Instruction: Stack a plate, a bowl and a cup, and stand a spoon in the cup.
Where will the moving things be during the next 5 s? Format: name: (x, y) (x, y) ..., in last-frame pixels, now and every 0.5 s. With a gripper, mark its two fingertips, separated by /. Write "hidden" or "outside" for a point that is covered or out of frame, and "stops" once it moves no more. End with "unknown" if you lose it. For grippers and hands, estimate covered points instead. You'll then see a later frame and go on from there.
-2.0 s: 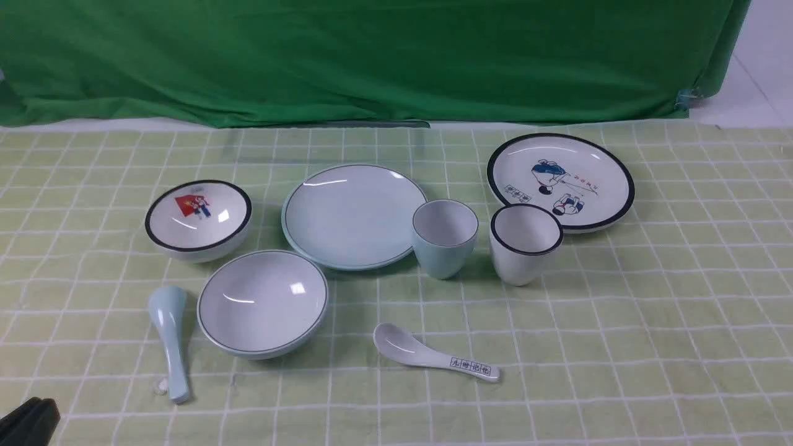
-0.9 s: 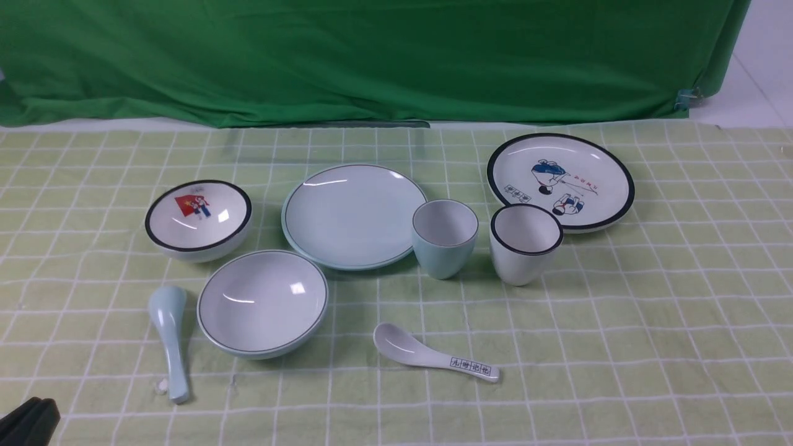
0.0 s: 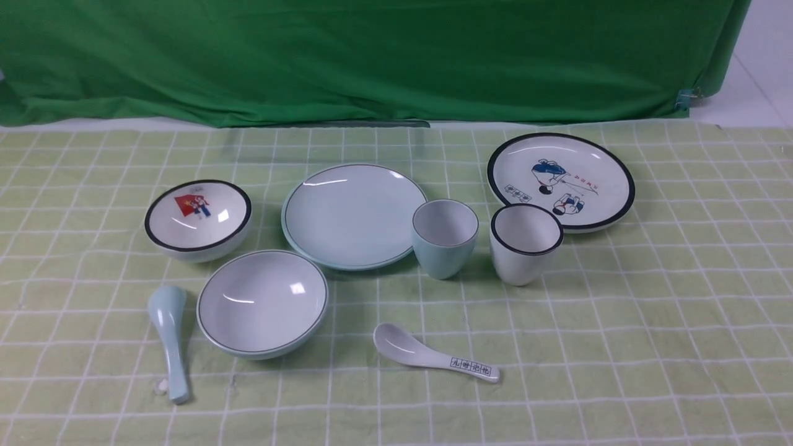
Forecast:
pale blue bowl: (263, 304) (263, 304) (263, 304) (262, 303) (276, 303) (295, 307) (303, 308) (316, 295) (345, 228) (352, 217) (352, 217)
robot's left gripper: outside outside (125, 221)/(127, 221) (199, 303)/(241, 303) (224, 312)/(232, 313) (221, 293)/(249, 294) (254, 292)/(266, 292) (270, 270)/(273, 271) (306, 187)/(308, 187) (281, 149)/(313, 151) (194, 139)/(198, 139)
robot's right gripper: outside outside (785, 273)/(787, 273) (641, 358)/(642, 357) (633, 349)/(638, 346) (630, 347)/(639, 343) (629, 347)/(639, 342) (627, 344)/(639, 338) (625, 343)/(637, 336) (554, 246)/(588, 230) (450, 207)/(480, 186)

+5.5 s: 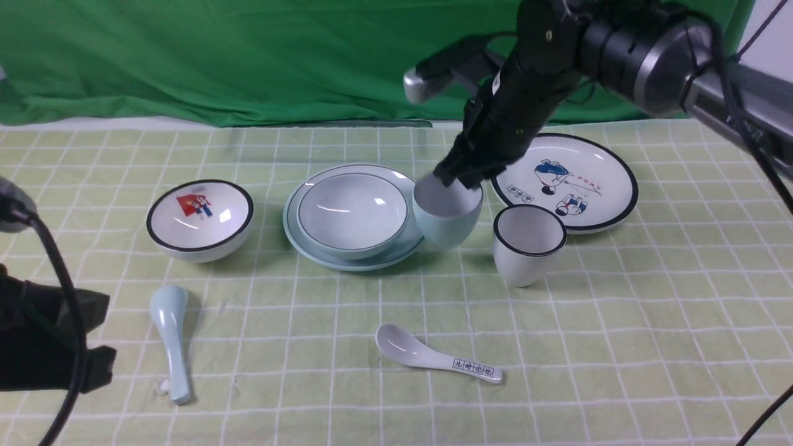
pale blue cup: (447, 209) (375, 207) (354, 204) stops
pale blue spoon: (171, 341) (171, 341) (171, 341) (171, 341) (171, 341) (191, 330) (212, 320) (167, 347) (155, 357) (116, 359) (103, 375)
robot's left gripper: (103, 308)/(105, 308) (120, 297)/(122, 297) (119, 303)/(120, 304) (99, 361)/(101, 362) (144, 360)/(146, 360) (215, 377)/(216, 377) (257, 272)/(258, 273) (198, 332)/(202, 333) (207, 343)/(227, 381) (159, 356)/(165, 396) (198, 328)/(200, 331)
robot's right gripper: (458, 188)/(462, 185) (363, 185)/(368, 182) (356, 179)/(381, 161) (465, 39)/(477, 30) (594, 270)/(595, 269) (630, 268)/(631, 267) (628, 263)/(629, 262) (628, 265)/(629, 263) (628, 265)/(630, 263) (629, 273)/(632, 268) (628, 275)/(633, 268)

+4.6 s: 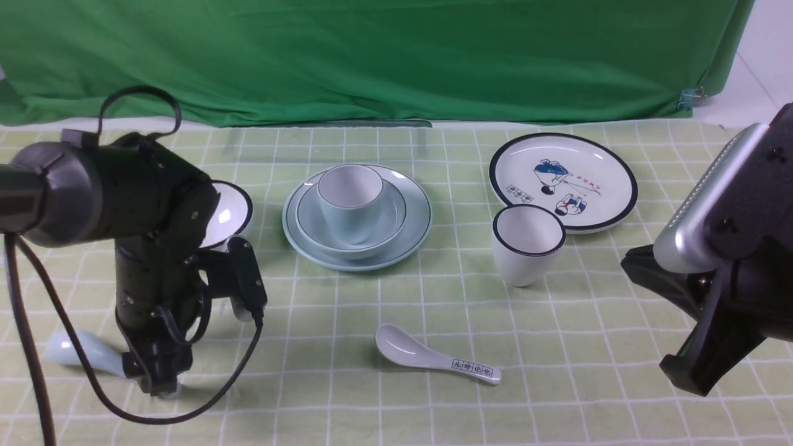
pale blue spoon: (108, 359) (104, 375) (88, 392) (58, 421) (188, 284) (303, 173) (339, 152) (348, 145) (367, 172) (374, 175) (374, 175)
robot's left gripper: (158, 357)/(164, 395) (207, 313)/(208, 313) (135, 363)/(153, 405) (120, 402)/(124, 411) (202, 252)/(212, 257) (330, 105)/(340, 108) (348, 99)/(357, 102) (354, 105)/(363, 109) (352, 137)/(372, 146) (255, 55)/(277, 66) (125, 69)/(125, 69)
robot's right gripper: (629, 273)/(632, 268) (628, 274)/(633, 267) (628, 275)/(634, 268) (628, 276)/(634, 269) (626, 265)/(632, 257) (620, 252)/(627, 243) (602, 269)/(608, 260) (596, 276)/(603, 267) (602, 292)/(608, 283) (763, 359)/(765, 356) (738, 303)/(739, 302)

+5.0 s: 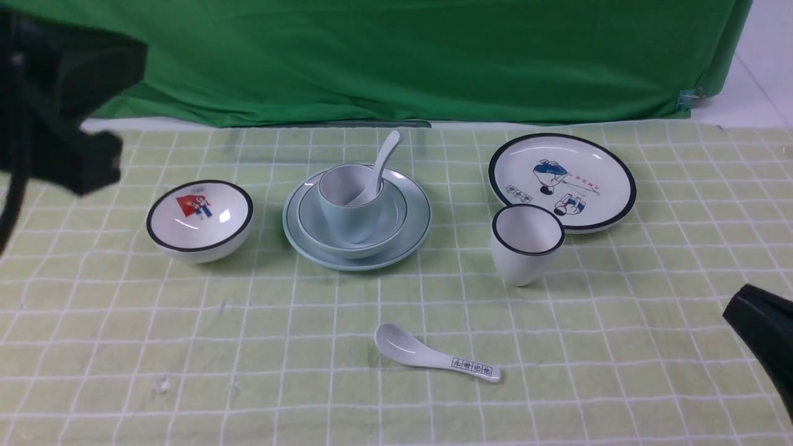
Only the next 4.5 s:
robot's left gripper: (131, 52)/(131, 52) (25, 213)/(26, 213) (50, 277)/(52, 277) (99, 334)/(100, 335) (100, 335)/(101, 336) (82, 336)/(83, 337) (34, 403)/(37, 404) (42, 410)/(44, 410) stops
robot's right gripper: (742, 298)/(743, 297) (694, 410)/(699, 406) (783, 390)/outside outside outside stops

